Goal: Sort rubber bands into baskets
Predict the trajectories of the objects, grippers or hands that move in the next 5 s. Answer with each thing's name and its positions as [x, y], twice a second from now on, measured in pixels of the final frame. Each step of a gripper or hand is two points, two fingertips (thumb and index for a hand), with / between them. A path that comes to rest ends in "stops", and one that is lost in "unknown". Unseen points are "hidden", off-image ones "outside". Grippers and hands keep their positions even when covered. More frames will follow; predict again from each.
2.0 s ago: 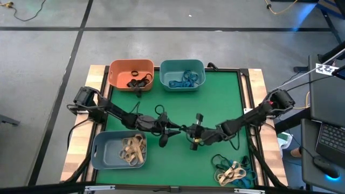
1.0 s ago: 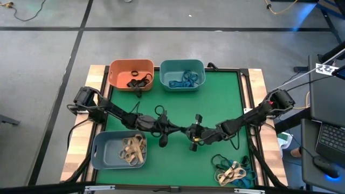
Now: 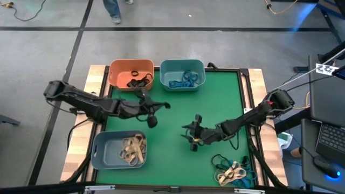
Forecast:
black rubber band: [168, 106] [148, 80] [146, 77] stops
robot's left gripper: [164, 105]/[165, 105] [138, 78]/[139, 79] [131, 74]/[135, 76] [134, 87]/[138, 91] [133, 98]/[137, 100] [133, 100]/[137, 101] [135, 95]/[138, 97] [135, 93]/[138, 94] [140, 93]/[140, 93] [141, 85]/[141, 85] [128, 72]/[129, 72]

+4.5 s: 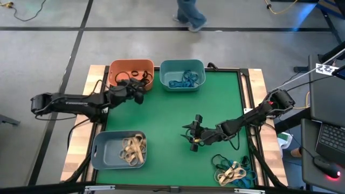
wide black rubber band: [140, 85] hidden hidden hidden [127, 83] stops
thin black rubber band: [219, 161] [219, 161] [219, 161] [219, 161] [219, 161] hidden hidden [219, 161] [213, 155] [201, 144] [193, 140]
robot's left gripper: [141, 85]/[141, 85] [128, 72]/[129, 72] [129, 75]/[132, 77] [136, 85]/[139, 89] [158, 105]/[159, 109] [174, 123]/[174, 128] [189, 134]/[189, 139] [191, 136]/[190, 141] [192, 136]/[192, 141] [194, 137]/[194, 142] [193, 131]/[194, 137]
robot's right gripper: [181, 135]/[183, 128] [181, 135]/[183, 128] [181, 135]/[183, 128] [181, 135]/[183, 128] [181, 143]/[181, 135] [197, 157]/[197, 149] [214, 163]/[215, 155] [220, 156]/[222, 150] [212, 150]/[212, 149] [200, 136]/[200, 136] [194, 136]/[194, 135]

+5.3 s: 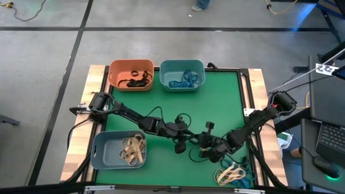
thin black rubber band: [192, 140] [192, 138] [191, 136] [184, 123] [169, 102] hidden hidden hidden [134, 79] stops
robot's left gripper: [193, 134]/[194, 137] [193, 135]/[193, 135] [190, 133]/[190, 133] [182, 121]/[182, 121] [158, 92]/[158, 93] [136, 68]/[137, 68] [131, 71]/[134, 74] [140, 82]/[143, 86] [156, 101]/[157, 106] [172, 127]/[173, 133] [181, 144]/[181, 150]
robot's right gripper: [193, 135]/[193, 135] [192, 136]/[192, 135] [191, 141]/[193, 133] [194, 145]/[195, 136] [192, 146]/[194, 137] [192, 145]/[194, 136] [191, 144]/[194, 136] [190, 142]/[192, 134] [192, 147]/[193, 138] [203, 158]/[203, 149] [217, 170]/[216, 161]

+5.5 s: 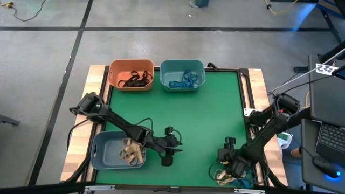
small black rubber band: hidden hidden hidden [190, 131] [183, 127] [170, 113] [158, 100] [148, 88] [143, 81] stops
robot's left gripper: [182, 145]/[182, 151] [183, 143]/[183, 148] [184, 133]/[184, 138] [185, 131]/[186, 135] [187, 132]/[187, 135] [181, 133]/[181, 133] [164, 110]/[164, 110] [138, 79]/[138, 79] [131, 76]/[132, 77] [135, 81]/[139, 85] [155, 99]/[156, 104]
robot's right gripper: [222, 160]/[222, 151] [216, 152]/[216, 151] [200, 134]/[200, 134] [190, 130]/[190, 130] [187, 133]/[187, 132] [187, 135]/[187, 132] [191, 140]/[192, 133] [193, 137]/[195, 130] [193, 136]/[195, 129] [194, 138]/[196, 132] [210, 157]/[209, 150]

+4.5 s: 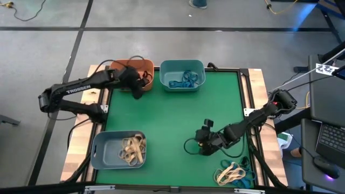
blue rubber band: [229, 164] [229, 164] hidden hidden hidden hidden hidden [193, 101] [188, 78] stops
blue rubber band: [240, 176] [240, 176] [240, 176] [240, 176] [240, 175] [238, 174] [236, 172] [233, 170] stops
beige rubber band: [230, 174] [230, 174] [230, 174] [230, 174] [227, 173] [222, 172] [220, 170] [217, 168] stops
robot's left gripper: [137, 82]/[140, 86] [155, 100]/[157, 105] [162, 115]/[163, 121] [165, 123]/[166, 129] [165, 123]/[165, 129] [161, 122]/[161, 128] [156, 122]/[157, 129] [158, 125]/[159, 131] stops
robot's right gripper: [195, 139]/[196, 133] [211, 157]/[211, 150] [227, 161]/[227, 155] [226, 161]/[226, 154] [222, 157]/[222, 157] [216, 151]/[216, 151] [203, 131]/[203, 131] [197, 97]/[197, 97] [195, 71]/[195, 71] [195, 68]/[196, 67] [194, 87]/[199, 81]

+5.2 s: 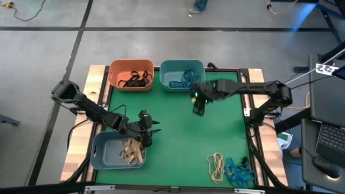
blue rubber band: [233, 170] [233, 170] [233, 170] [233, 170] [233, 171] [219, 145] [202, 113] [184, 81] [182, 80] stops
human hand: outside outside outside outside outside outside outside outside outside [252, 9]/[254, 12] [251, 18]/[253, 21]
robot's right gripper: [195, 104]/[198, 97] [207, 141]/[209, 132] [227, 161]/[232, 155] [228, 163]/[233, 160] [229, 162]/[229, 162] [219, 147]/[220, 146] [195, 110]/[195, 109] [186, 78]/[186, 77] [187, 74]/[187, 74] [185, 78]/[188, 74] [184, 83]/[188, 77]

